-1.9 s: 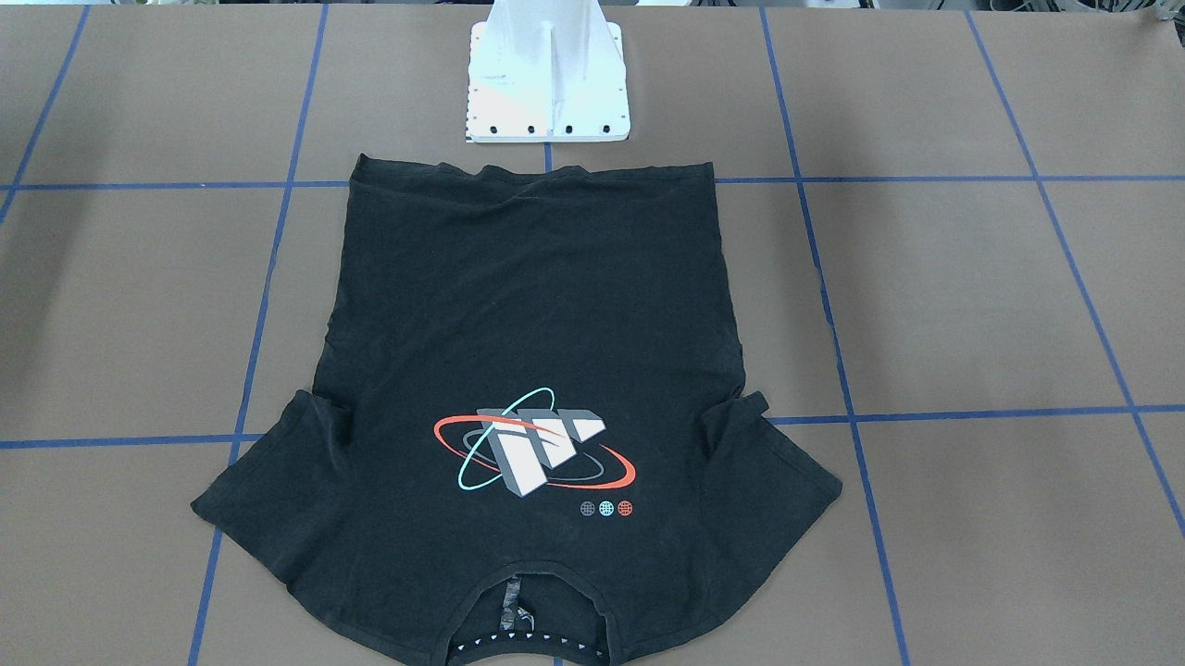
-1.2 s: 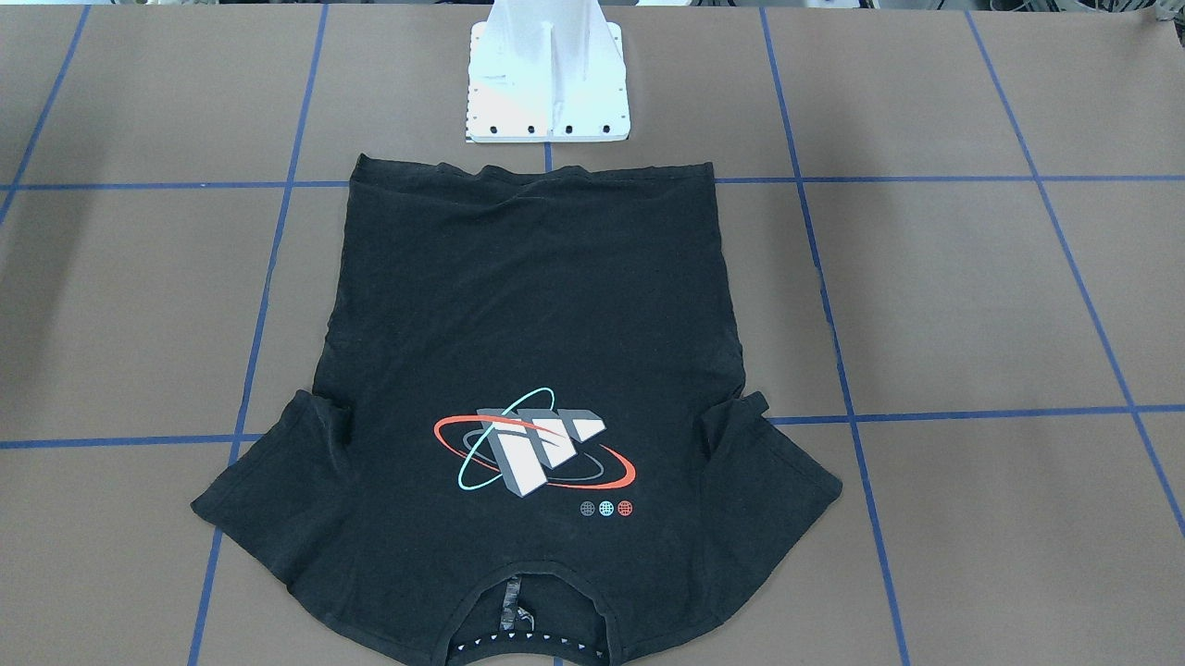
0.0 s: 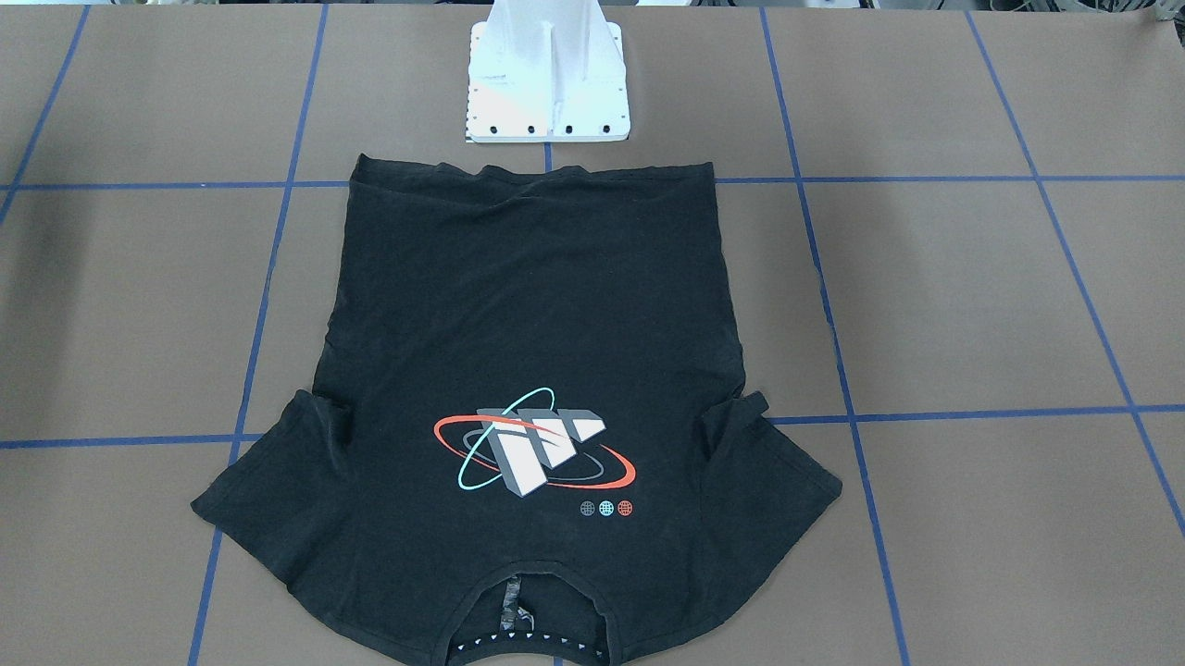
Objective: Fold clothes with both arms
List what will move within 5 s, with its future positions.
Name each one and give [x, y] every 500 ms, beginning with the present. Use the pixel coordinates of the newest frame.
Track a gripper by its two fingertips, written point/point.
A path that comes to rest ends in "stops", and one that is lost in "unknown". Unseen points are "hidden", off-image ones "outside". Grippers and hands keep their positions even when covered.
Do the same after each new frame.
robot's left gripper: outside outside/[1165, 274] [1128, 385]/[1044, 364] [996, 487]/[924, 482] [902, 520]/[836, 516] [878, 516]/[811, 508] [878, 516]/[818, 506] [868, 505]/[817, 494] [867, 494]/[822, 486] [860, 495]/[821, 487] [852, 494]/[815, 486]
robot's right gripper: outside outside outside [68, 407]/outside stops

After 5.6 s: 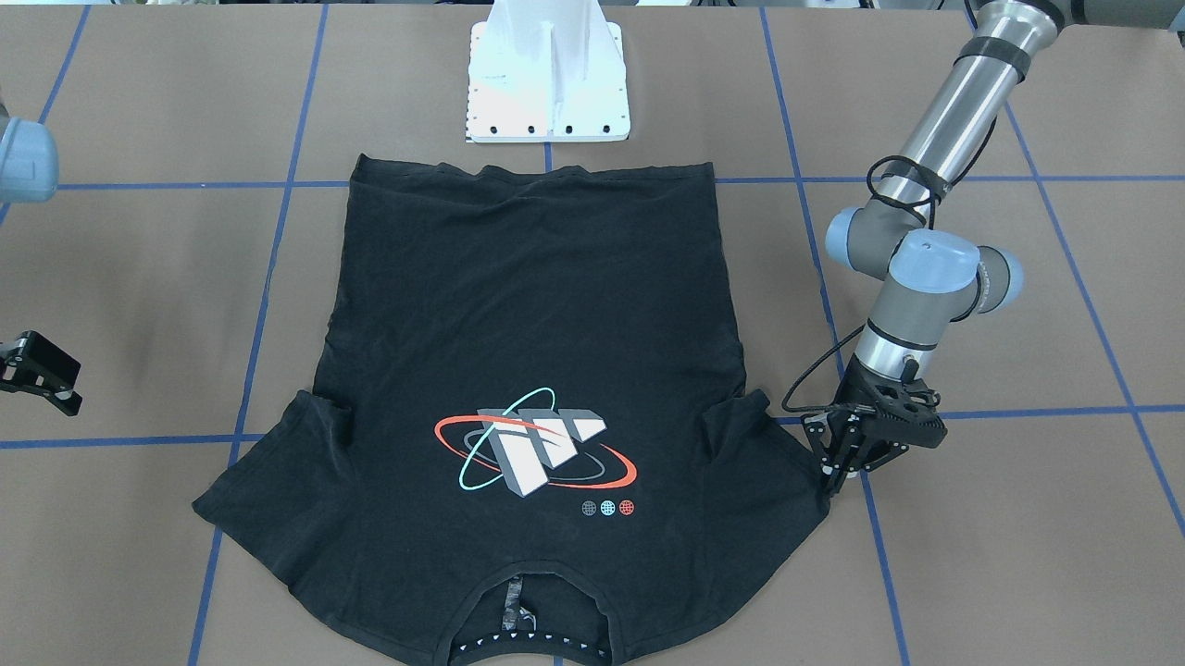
robot's left gripper: [835, 489]/[819, 486] [822, 485]/[820, 485] [777, 471]/[775, 471] [670, 469]/[668, 469] [629, 459]/[627, 459] [638, 446]/[592, 445] [650, 429]/[579, 423] stops
robot's right gripper: [75, 409]/outside [75, 409]/outside [75, 409]/outside [76, 409]/outside [76, 410]/outside [105, 435]/[16, 450] [206, 495]/[129, 508] [234, 506]/[165, 518] [229, 510]/[181, 516] [220, 511]/[191, 514] [210, 512]/[209, 512]

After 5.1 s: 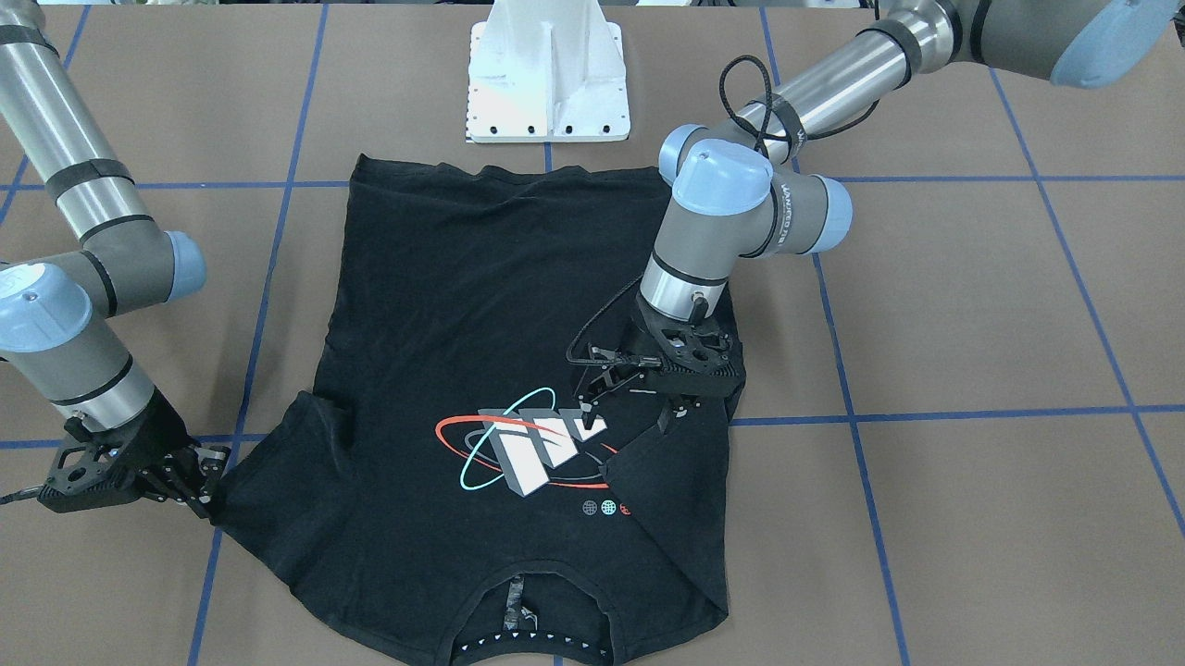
robot's left gripper: [659, 429]/[589, 424] [692, 439]/[620, 431] [727, 441]/[655, 431] [735, 441]/[663, 431] [735, 441]/[663, 431] [736, 440]/[663, 429] [761, 397]/[691, 384] [766, 324]/[704, 313] [741, 232]/[686, 223] [723, 176]/[670, 173] [724, 173]/[675, 173]
robot's right gripper: [212, 512]/[211, 512] [242, 520]/[241, 520] [301, 493]/[301, 493] [407, 493]/[407, 493] [444, 508]/[443, 508] [473, 498]/[427, 498] [432, 428]/[355, 429] [333, 320]/[259, 321] [342, 246]/[275, 244] [351, 202]/[286, 201] [353, 197]/[289, 196]

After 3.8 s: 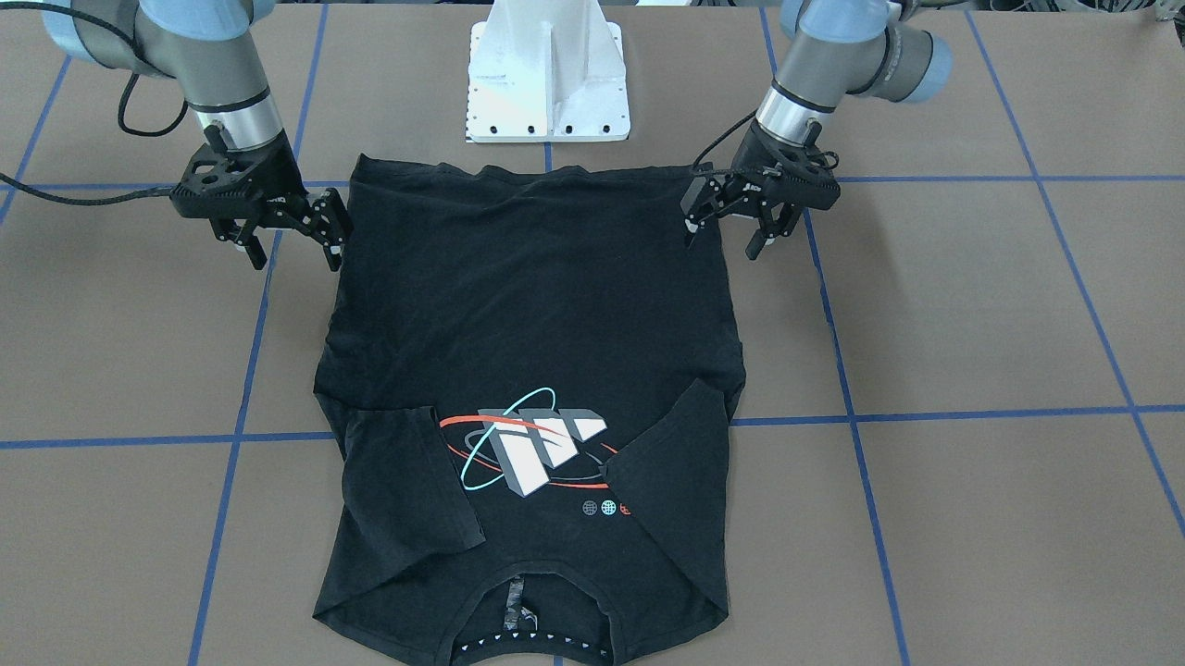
robot's left gripper: [746, 259]/[689, 249] [727, 190]/[674, 185] [724, 171]/[672, 170] [724, 178]/[678, 179] [717, 178]/[680, 178] [710, 173]/[680, 172] [704, 174]/[694, 174] [708, 173]/[708, 173] [700, 168]/[700, 168] stops
robot's right gripper: [335, 268]/[266, 267] [348, 208]/[284, 207] [353, 198]/[289, 197] [353, 196]/[289, 196] [354, 196]/[290, 195] [355, 196]/[290, 195] [356, 194]/[292, 194] [363, 190]/[300, 190] [388, 173]/[328, 174] [397, 168]/[341, 168] [393, 164]/[360, 165]

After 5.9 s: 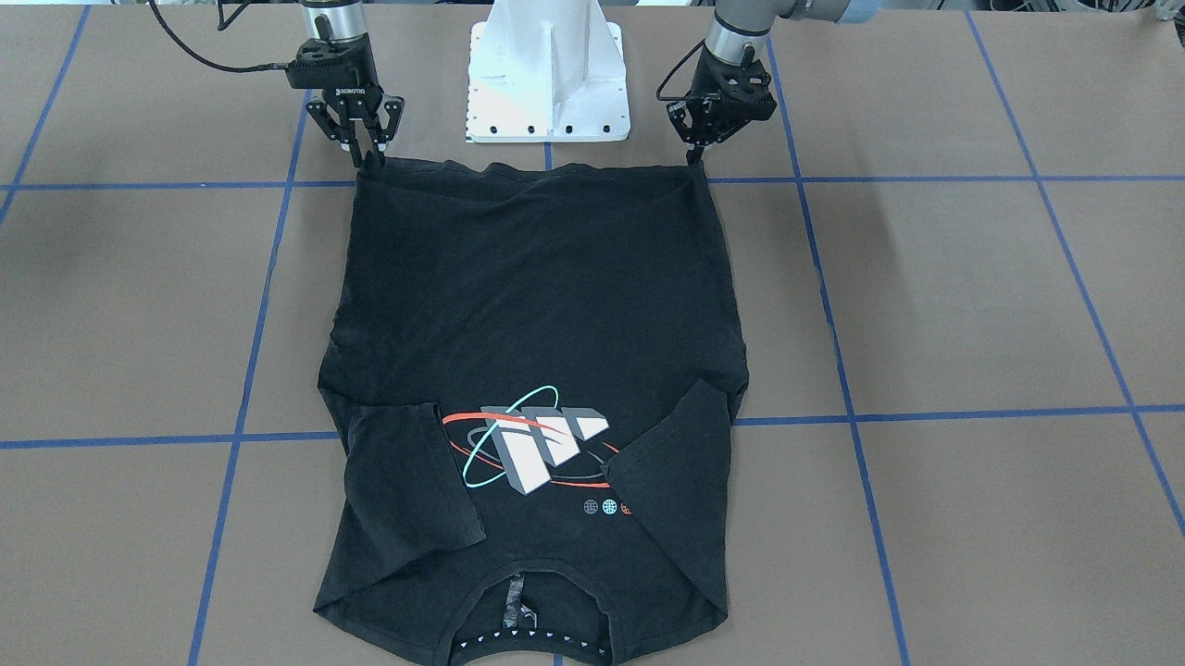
robot's left gripper: [691, 164]/[690, 164] [690, 163]/[690, 163] [687, 155]/[687, 155] [690, 124]/[690, 123] [694, 126]/[693, 126] [690, 135]/[689, 135] stops
robot's right gripper: [383, 167]/[359, 167] [374, 168]/[369, 168] [375, 162]/[375, 162] [366, 147]/[366, 147] [376, 177]/[375, 177] [393, 178]/[364, 177] [399, 168]/[341, 167] [394, 166]/[340, 164] [388, 166]/[354, 164] [379, 166]/[364, 166] [373, 164]/[373, 164]

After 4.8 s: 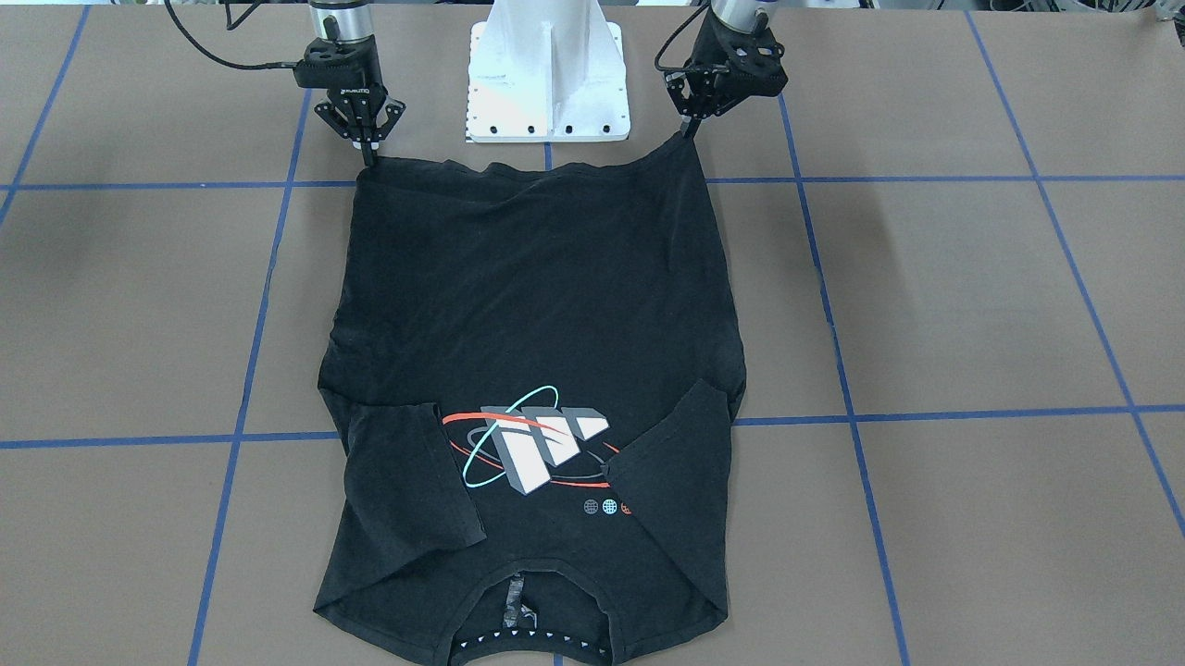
black printed T-shirt: [531, 407] [525, 378] [519, 349] [514, 327] [512, 326] [511, 336] [509, 368] [507, 399] [508, 413] [509, 423] [511, 428]
robot's left gripper: [686, 137]/[685, 137] [686, 136]/[685, 136] [679, 110]/[678, 110] [681, 58]/[680, 58] [691, 100]/[690, 99] [716, 206]/[716, 206] [711, 303]/[710, 303] [722, 372]/[722, 372] [711, 446]/[711, 446] [730, 508]/[730, 509] [734, 537]/[733, 537]
robot's right gripper: [373, 165]/[372, 165] [376, 154]/[375, 154] [366, 90]/[365, 90] [349, 16]/[348, 16] [334, 29]/[333, 29] [338, 89]/[337, 89] [320, 194]/[318, 193] [284, 295]/[283, 295] [276, 404]/[275, 404] [264, 497]/[263, 496] [259, 537]/[258, 537]

